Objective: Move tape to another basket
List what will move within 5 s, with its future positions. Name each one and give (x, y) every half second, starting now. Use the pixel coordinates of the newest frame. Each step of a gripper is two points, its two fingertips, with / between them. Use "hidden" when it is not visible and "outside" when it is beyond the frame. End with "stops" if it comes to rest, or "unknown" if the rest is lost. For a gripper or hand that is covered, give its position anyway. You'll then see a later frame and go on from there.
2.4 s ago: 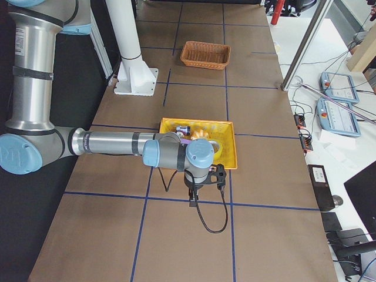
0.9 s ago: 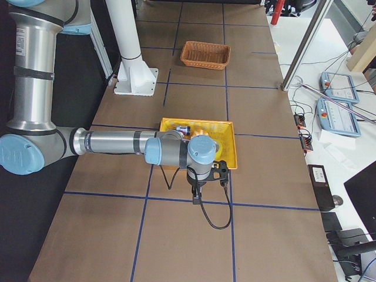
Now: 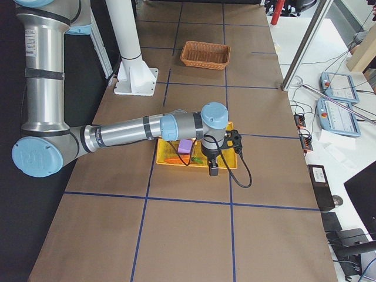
yellow tape roll: (211, 150) (211, 150) (211, 150) (211, 150) (211, 150) (211, 150) (215, 139) (218, 127) (221, 115) (221, 94) (216, 79)
robot's left gripper: outside outside outside outside outside outside outside outside outside outside (216, 0)/(217, 1)
robot's right gripper: (208, 154)/(212, 173) (213, 139)/(215, 156) (213, 138)/(216, 154) (213, 143)/(216, 158) (212, 147)/(214, 162) (211, 151)/(213, 164) (212, 156)/(213, 159) (215, 150)/(216, 153) (220, 126)/(220, 129) (220, 100)/(219, 103) (215, 84)/(214, 88)

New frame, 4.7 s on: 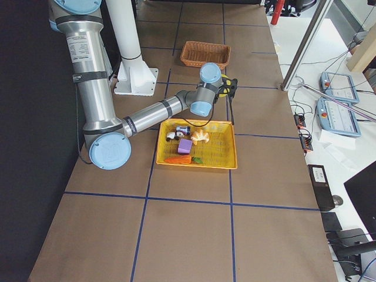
yellow tape roll: (220, 86) (214, 75) (207, 64) (199, 55) (188, 46) (178, 37) (174, 36) (172, 36) stops
robot's left gripper: outside (215, 3)/(218, 3) (214, 10)/(217, 8) (211, 19)/(216, 13) (204, 22)/(210, 12) (194, 25)/(201, 13) (184, 28)/(191, 16) (177, 31)/(185, 18) (175, 31)/(182, 19) (171, 33)/(179, 20) (171, 33)/(178, 22)
robot's right gripper: (218, 93)/(218, 97) (213, 80)/(212, 83) (206, 71)/(205, 74) (198, 63)/(197, 66) (188, 52)/(187, 55) (177, 43)/(176, 46) (173, 42)/(172, 45) (171, 42)/(171, 45) (169, 42)/(168, 45) stops

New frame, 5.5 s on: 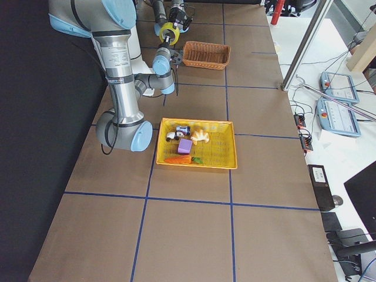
yellow tape roll: (169, 33) (177, 31) (185, 29) (192, 28) (200, 34) (200, 39) (201, 44) (202, 49) (205, 52) (204, 56) (204, 56)
robot's left gripper: (174, 30)/(175, 27) (174, 28)/(176, 25) (187, 20)/(189, 17) (197, 26)/(198, 24) (204, 35)/(205, 34) (205, 38)/(205, 38) (201, 47)/(201, 49) (203, 53)/(203, 55) (206, 56)/(206, 58) (207, 54)/(206, 59) (212, 42)/(210, 49)
robot's right gripper: (169, 37)/(166, 46) (169, 35)/(166, 49) (174, 36)/(171, 50) (196, 47)/(193, 63) (217, 73)/(216, 89) (226, 102)/(230, 116) (223, 130)/(230, 144) (212, 150)/(219, 167) (210, 155)/(216, 173) (212, 155)/(219, 173) (208, 163)/(214, 182)

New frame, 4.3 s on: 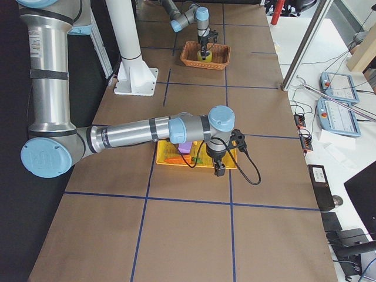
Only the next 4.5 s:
robot's left gripper: (206, 57)/(206, 59) (209, 50)/(207, 56) (217, 33)/(215, 39) (222, 15)/(220, 20) outside/(217, 5) outside/(210, 1) outside stops
robot's right gripper: (210, 155)/(217, 173) (212, 157)/(219, 176) (203, 170)/(207, 190) (201, 178)/(202, 200) stops

